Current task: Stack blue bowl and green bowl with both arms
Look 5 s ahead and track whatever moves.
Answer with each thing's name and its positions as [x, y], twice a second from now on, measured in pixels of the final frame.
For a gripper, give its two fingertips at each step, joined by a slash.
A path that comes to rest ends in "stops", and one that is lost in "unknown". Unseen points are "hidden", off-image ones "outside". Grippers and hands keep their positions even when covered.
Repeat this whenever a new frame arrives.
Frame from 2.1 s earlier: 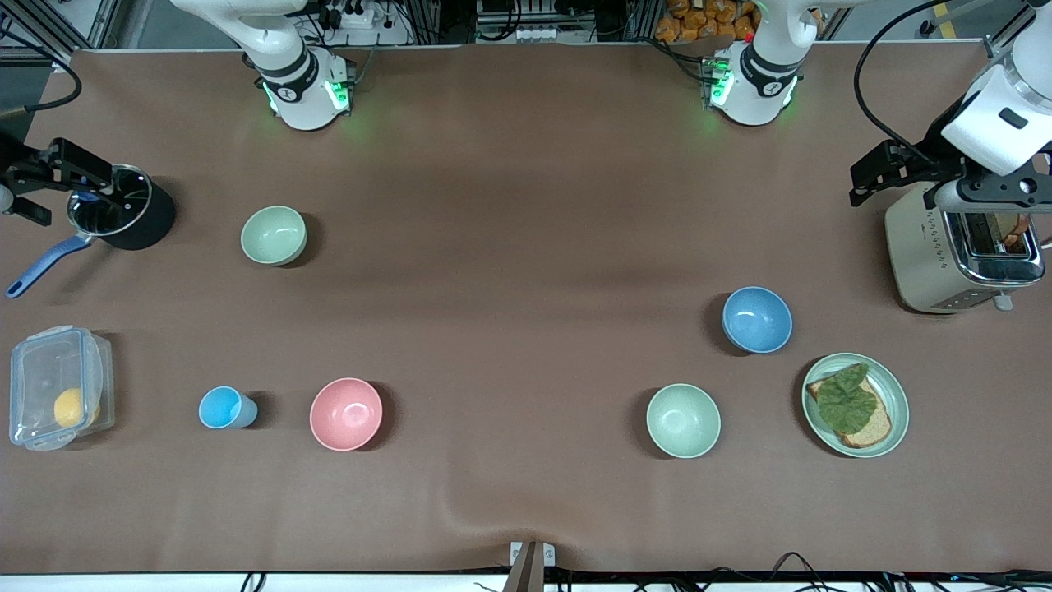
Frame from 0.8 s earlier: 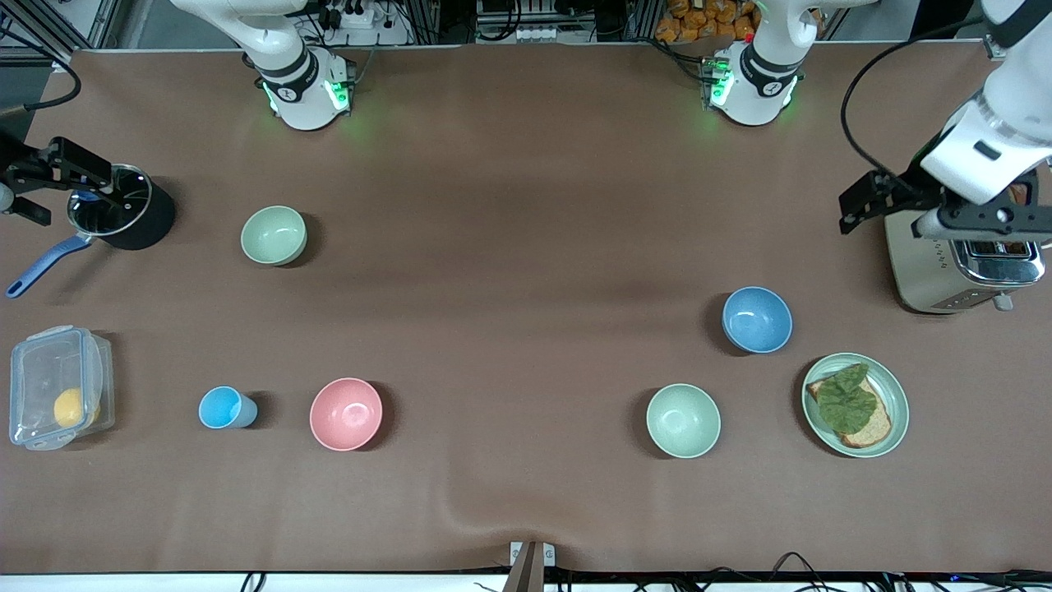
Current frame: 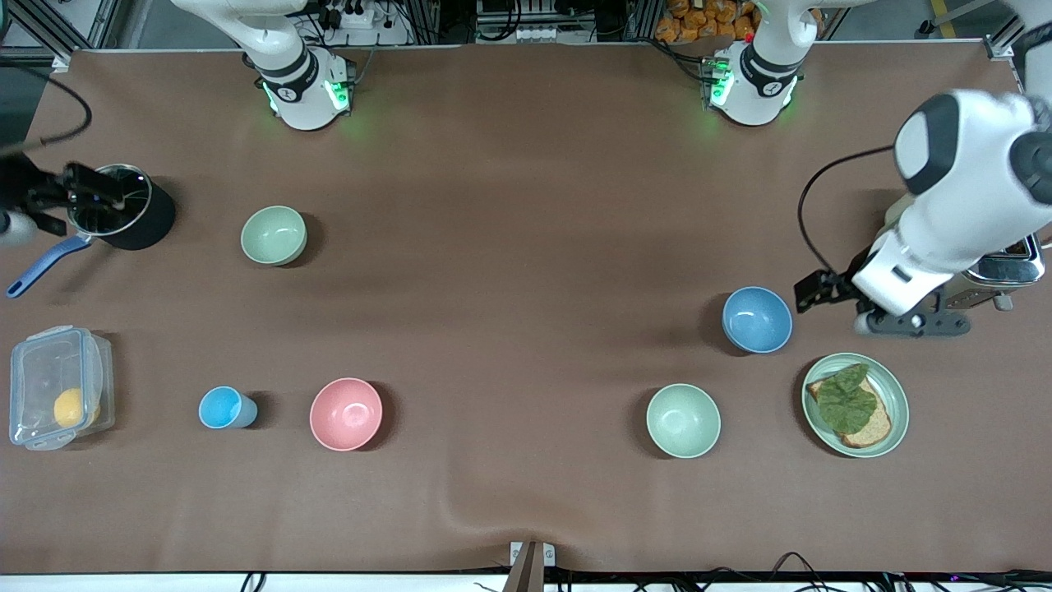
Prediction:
blue bowl: [756, 319] [756, 319] [756, 319] [756, 319] [758, 323] [762, 333] [766, 343] [731, 326] [735, 330] [713, 327] [690, 323]
green bowl: [273, 235] [273, 235] [273, 235] [273, 235] [273, 235] [273, 235] [273, 235] [281, 237] [340, 240] [395, 248] [451, 257]
robot's left gripper: [800, 310]/[856, 312] [772, 334]/[824, 336] [759, 329]/[806, 326] [778, 322]/[821, 322] [765, 329]/[802, 330] [770, 335]/[778, 335] [792, 347]/[795, 347] [758, 325]/[761, 324] [750, 319]/[752, 318] [765, 316]/[767, 314] [742, 312]/[744, 310]
robot's right gripper: [69, 230]/[131, 215] [93, 267]/[144, 259] [147, 275]/[193, 269] [181, 268]/[223, 263] [213, 262]/[254, 255] [227, 260]/[261, 253] [238, 254]/[256, 250] [251, 246]/[253, 246] [308, 243]/[309, 243] [384, 239]/[386, 239] [447, 249]/[449, 249]

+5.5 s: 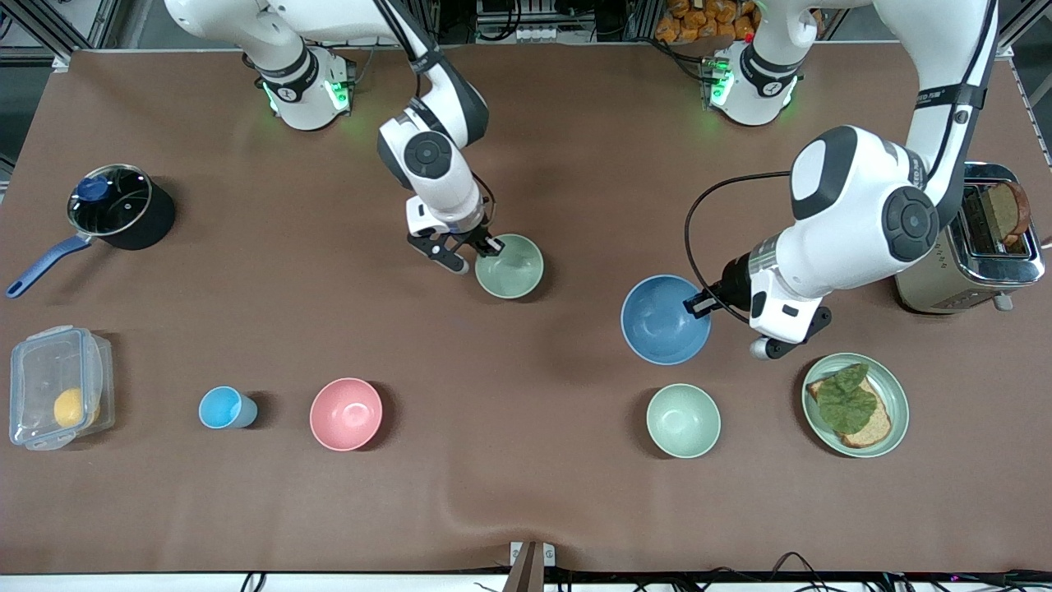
blue bowl: [666, 319] [652, 319] [608, 313] [558, 296] [527, 280] [514, 272] stops
robot's left gripper: [688, 307]/[690, 306] [678, 309]/[680, 307] [633, 304]/[635, 303] [583, 285]/[586, 283] [554, 270]/[556, 269] [542, 263]/[545, 262] [528, 265]/[547, 258] [541, 291]/[582, 272] [638, 321]/[684, 295] [736, 316]/[785, 288] [766, 278]/[822, 258]
robot's right gripper: [483, 253]/[485, 254] [480, 251]/[495, 261] [468, 249]/[494, 278] [454, 259]/[468, 298] [456, 269]/[460, 310] [469, 267]/[471, 307] [472, 267]/[474, 306] [470, 267]/[474, 306] [432, 254]/[445, 291] [368, 239]/[389, 274] [304, 232]/[333, 262]

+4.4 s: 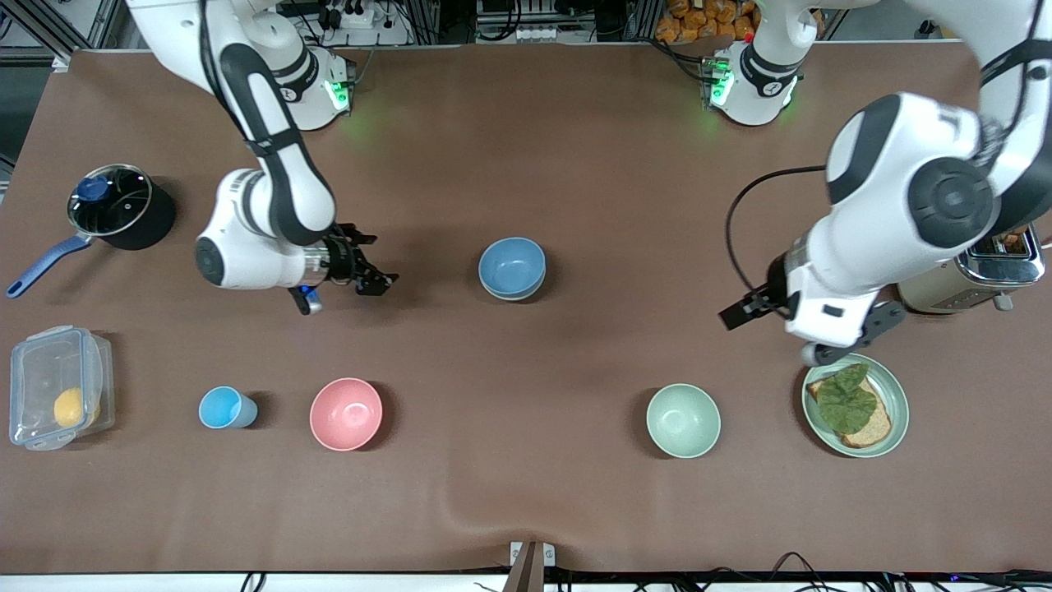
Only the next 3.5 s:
robot's left gripper: [731, 319]/[779, 291] [763, 284]/[819, 262] [817, 231]/[883, 223] [847, 203]/[917, 199] stops
robot's right gripper: [374, 241]/[394, 276] [309, 232]/[337, 262] [271, 227]/[302, 256] [201, 227]/[236, 252] [142, 223]/[186, 242] [99, 205]/[151, 222] [111, 218]/[162, 232] [114, 228]/[170, 240]

